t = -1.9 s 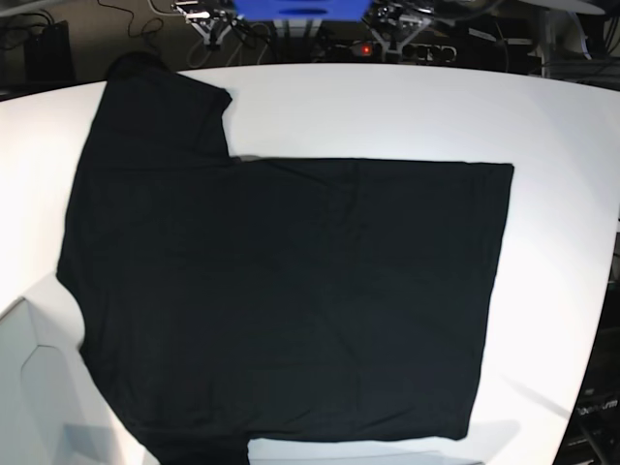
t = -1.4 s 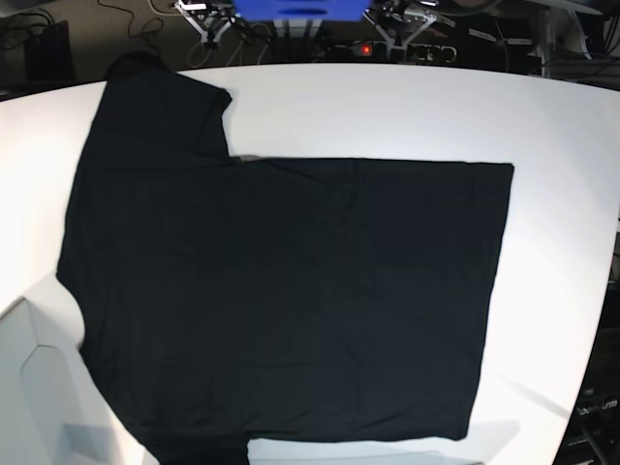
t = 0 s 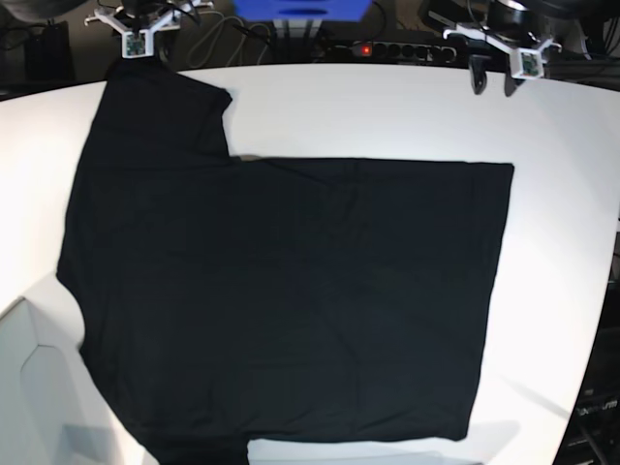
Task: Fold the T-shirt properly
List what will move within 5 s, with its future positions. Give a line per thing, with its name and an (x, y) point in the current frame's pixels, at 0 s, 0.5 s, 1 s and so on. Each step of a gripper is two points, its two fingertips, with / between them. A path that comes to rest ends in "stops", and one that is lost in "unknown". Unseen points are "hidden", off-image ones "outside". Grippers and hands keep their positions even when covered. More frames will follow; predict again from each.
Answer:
black T-shirt: (263, 283) (263, 283) (263, 283) (263, 283) (268, 277) (273, 271) (274, 269) (275, 267) (277, 268) (282, 279) (290, 309)
robot's left gripper: (500, 91)/(472, 87) (528, 152)/(491, 156) (516, 171)/(482, 178) (499, 174)/(492, 175) (514, 162)/(512, 162) (514, 152)/(513, 152) (514, 146)/(512, 146) (513, 142)/(511, 142) (531, 149)/(529, 149) (537, 176)/(535, 176) (538, 246)/(536, 247)
robot's right gripper: (169, 57)/(151, 59) (174, 90)/(149, 92) (174, 93)/(150, 94) (173, 92)/(148, 93) (135, 112)/(110, 111) (123, 116)/(94, 114) (123, 122)/(95, 119) (111, 120)/(108, 120) (107, 134)/(105, 134) (100, 180)/(97, 180) (89, 264)/(86, 264)

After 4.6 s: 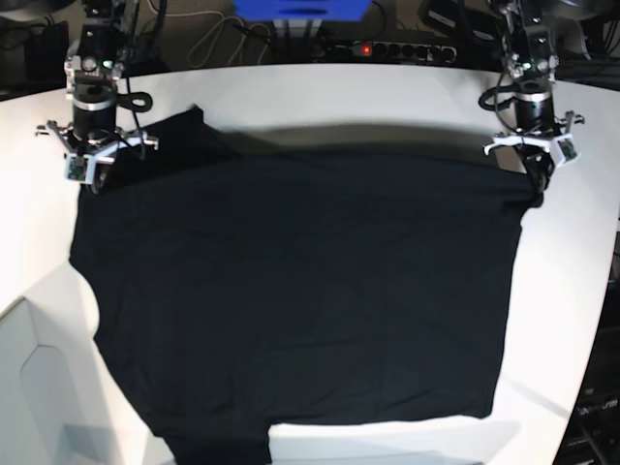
black T-shirt: (283, 282) (291, 313) (295, 331) (295, 334) (294, 334) (294, 334) (294, 334) (294, 334) (294, 334) (294, 327) (291, 314)
robot's left gripper: (538, 183)/(536, 184) (539, 256)/(538, 257) (538, 289)/(536, 290) (534, 301)/(533, 302) (533, 306)/(515, 316) (539, 263)/(516, 275) (533, 243)/(512, 256) (517, 250)/(495, 261) (506, 254)/(505, 254) (508, 247)/(507, 248) (523, 228)/(522, 228)
robot's right gripper: (99, 189)/(96, 189) (89, 273)/(87, 272) (100, 334)/(98, 333) (113, 338)/(111, 337) (118, 335)/(113, 333) (131, 344)/(117, 341) (137, 316)/(109, 313) (106, 294)/(79, 288) (88, 269)/(63, 264) (94, 263)/(87, 262) (73, 233)/(69, 234)

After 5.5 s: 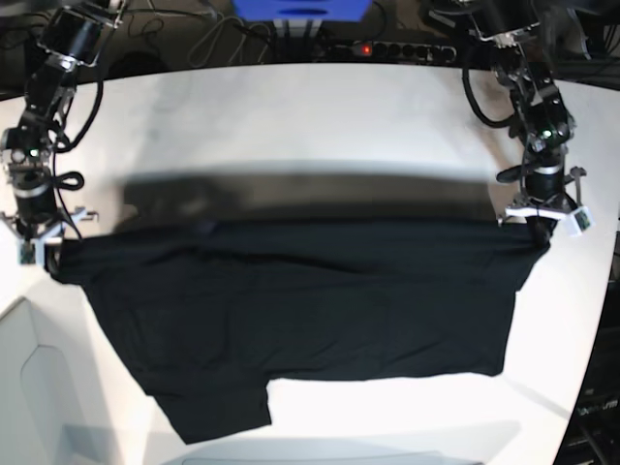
black T-shirt: (288, 308) (289, 313) (294, 292) (293, 248) (292, 233) (291, 219) (291, 204) stops
robot's left gripper: (543, 242)/(542, 243) (556, 265)/(555, 266) (541, 210)/(540, 211) (530, 162)/(529, 163) (522, 124)/(521, 124) (518, 102)/(517, 103) (537, 100)/(524, 106) (566, 136)/(543, 150) (598, 203)/(579, 223) (574, 254)/(556, 272) (548, 282)/(528, 296)
robot's right gripper: (57, 269)/(52, 269) (61, 321)/(57, 321) (65, 234)/(60, 234) (71, 164)/(67, 165) (59, 131)/(55, 131) (64, 125)/(59, 125) (72, 139)/(44, 142) (87, 254)/(57, 257) (141, 320)/(116, 322) (141, 320)/(117, 319) (146, 313)/(122, 310)

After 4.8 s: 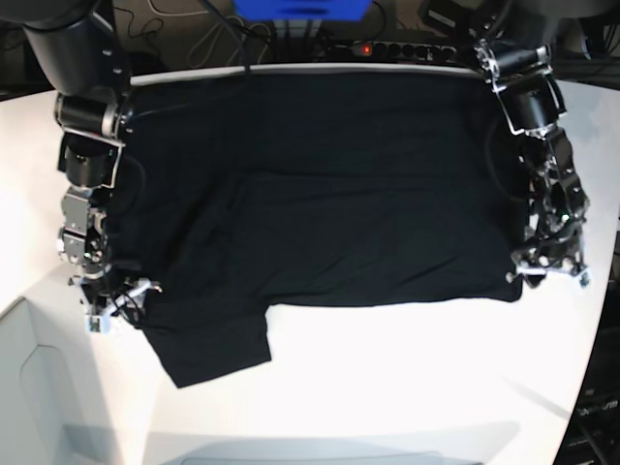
black T-shirt: (291, 204) (291, 204) (291, 204) (289, 204) (289, 198) (287, 183) (285, 165) (284, 151) stops
robot's left gripper: (553, 271)/(533, 285) (532, 294)/(510, 305) (520, 292)/(505, 298) (509, 299)/(508, 299) (531, 294)/(530, 295) (539, 241)/(538, 242) (547, 186)/(545, 187) (537, 166)/(536, 166) (531, 149)/(530, 150) (514, 156)/(513, 157) (524, 152)/(503, 160)
robot's right gripper: (145, 313)/(122, 311) (146, 311)/(122, 309) (146, 311)/(123, 309) (135, 311)/(132, 311) (117, 322)/(114, 322) (96, 272)/(93, 272) (95, 222)/(92, 223) (99, 196)/(96, 197) (100, 190)/(97, 191) (99, 206)/(67, 212) (155, 255)/(127, 261)

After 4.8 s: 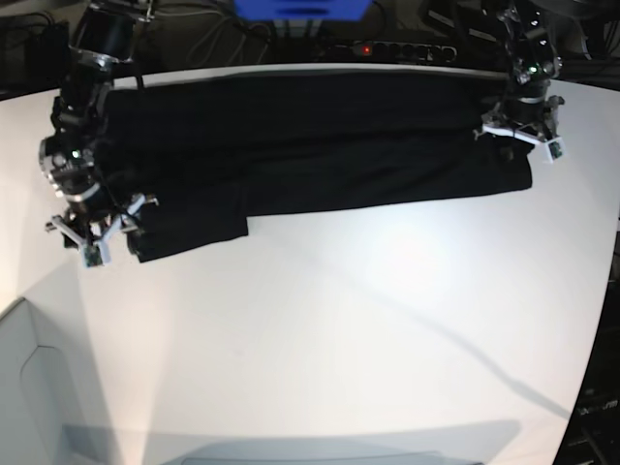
robot's left gripper: (524, 152)/(503, 160) (524, 152)/(503, 160) (525, 152)/(504, 160) (532, 165)/(511, 173) (536, 167)/(515, 174) (541, 157)/(516, 165) (546, 144)/(515, 154) (546, 144)/(516, 155) (538, 129)/(509, 141) (512, 138)/(493, 144) (514, 143)/(510, 145)
robot's right gripper: (136, 250)/(106, 257) (157, 255)/(131, 259) (131, 253)/(129, 253) (109, 210)/(106, 211) (84, 161)/(82, 161) (94, 172)/(91, 172) (91, 155)/(66, 155) (121, 171)/(95, 172) (136, 158)/(112, 160) stops

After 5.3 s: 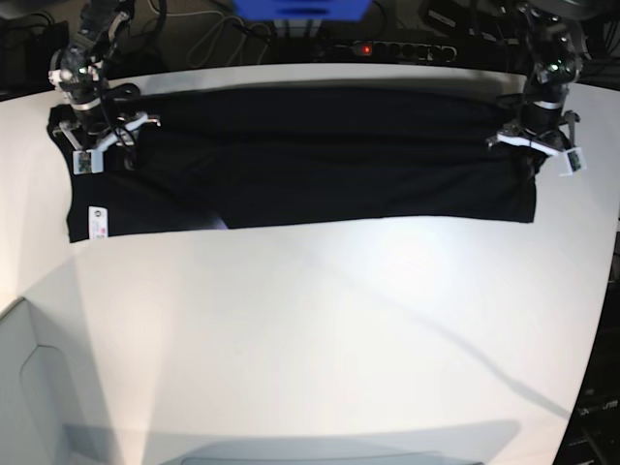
black T-shirt: (292, 159) (250, 158) (231, 159) (222, 159) (220, 160) (219, 160) stops
robot's left gripper: (526, 170)/(522, 171) (413, 170)/(408, 170) (297, 184)/(292, 183) (256, 194)/(252, 192) (253, 192)/(231, 179) (300, 211)/(271, 195) (229, 168)/(208, 148) (230, 182)/(208, 156) (407, 225)/(378, 216) (397, 203)/(370, 199) (397, 203)/(371, 199)
robot's right gripper: (136, 163)/(112, 165) (136, 163)/(112, 165) (137, 163)/(113, 165) (137, 164)/(113, 165) (137, 163)/(113, 165) (136, 165)/(113, 166) (132, 170)/(107, 173) (103, 199)/(72, 197) (91, 186)/(64, 183) (95, 184)/(82, 182) (93, 185)/(89, 185)

